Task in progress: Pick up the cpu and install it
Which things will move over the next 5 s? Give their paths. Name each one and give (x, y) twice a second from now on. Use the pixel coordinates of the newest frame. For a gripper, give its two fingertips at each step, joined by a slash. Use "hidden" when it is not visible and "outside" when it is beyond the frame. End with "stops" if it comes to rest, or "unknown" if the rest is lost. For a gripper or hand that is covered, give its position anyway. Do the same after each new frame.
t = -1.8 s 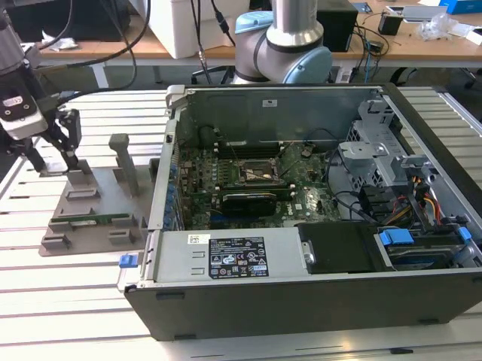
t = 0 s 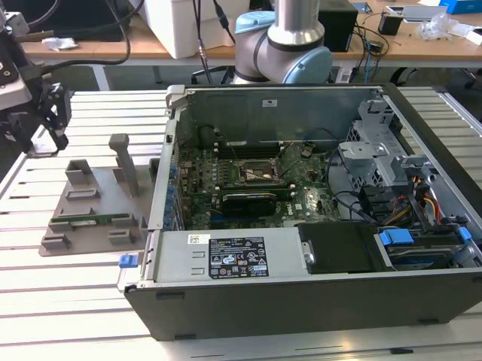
silver square CPU chip: (44, 148) (35, 135) (32, 126) (38, 123) (44, 119) (50, 116) (60, 113) (82, 113) (102, 113) (118, 112) (134, 112)
gripper: (57, 147)/(27, 150) (49, 134)/(18, 136) (41, 120)/(9, 123) (38, 115)/(6, 118) (40, 115)/(8, 117) (57, 115)/(25, 117) (76, 114)/(44, 117) (99, 113)/(67, 116) (117, 113)/(86, 115) (132, 113)/(101, 115) (149, 112)/(118, 115)

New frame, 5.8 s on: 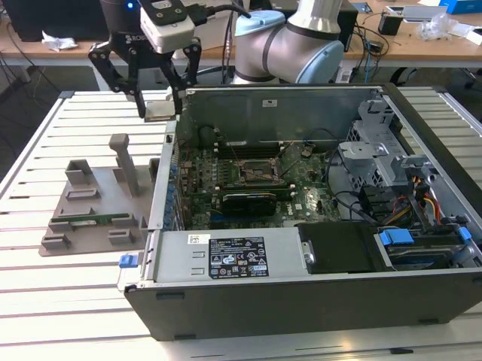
silver square CPU chip: (160, 111) (181, 110) (196, 110) (210, 109) (223, 109) (234, 109) (245, 109) (249, 112) (251, 116) (255, 118) (258, 120)
gripper: (171, 112)/(141, 114) (192, 111)/(162, 114) (207, 111)/(178, 113) (220, 111)/(190, 113) (234, 110)/(205, 113) (246, 110)/(217, 113) (256, 110)/(227, 113) (258, 116)/(230, 119) (261, 117)/(234, 119) (265, 116)/(239, 118) (269, 117)/(244, 119)

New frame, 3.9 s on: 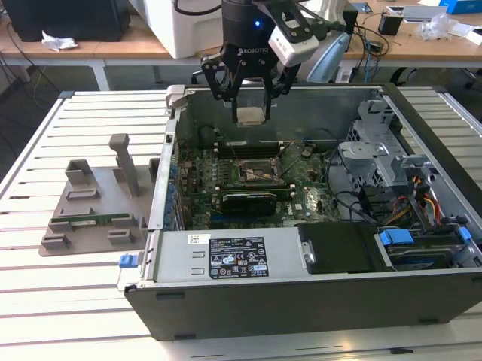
silver square CPU chip: (251, 116) (254, 118) (258, 120) (261, 122) (264, 125) (264, 130) (264, 135) (265, 138) (266, 140) (267, 143) (267, 145)
gripper: (260, 117)/(233, 120) (264, 116)/(238, 118) (268, 117)/(243, 119) (270, 119)/(245, 121) (272, 124)/(248, 126) (271, 130)/(247, 132) (272, 137)/(249, 139) (273, 141)/(250, 143) stops

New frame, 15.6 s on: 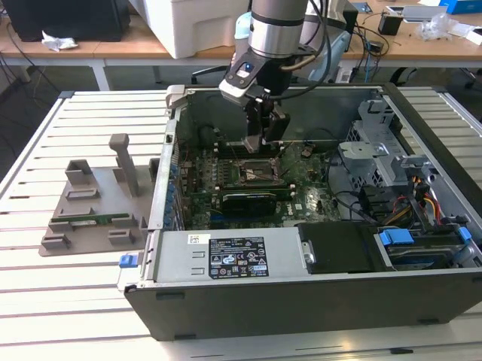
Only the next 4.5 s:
silver square CPU chip: (255, 144) (255, 144) (255, 144) (257, 144) (260, 144) (262, 144) (262, 145) (261, 151) (260, 156) (259, 158)
gripper: (259, 151)/(250, 138) (258, 151)/(250, 137) (257, 151)/(250, 137) (256, 151)/(251, 137) (256, 151)/(251, 137) (264, 151)/(258, 137) (264, 152)/(258, 138) (262, 155)/(258, 141) (261, 165)/(257, 151) (260, 167)/(257, 153)

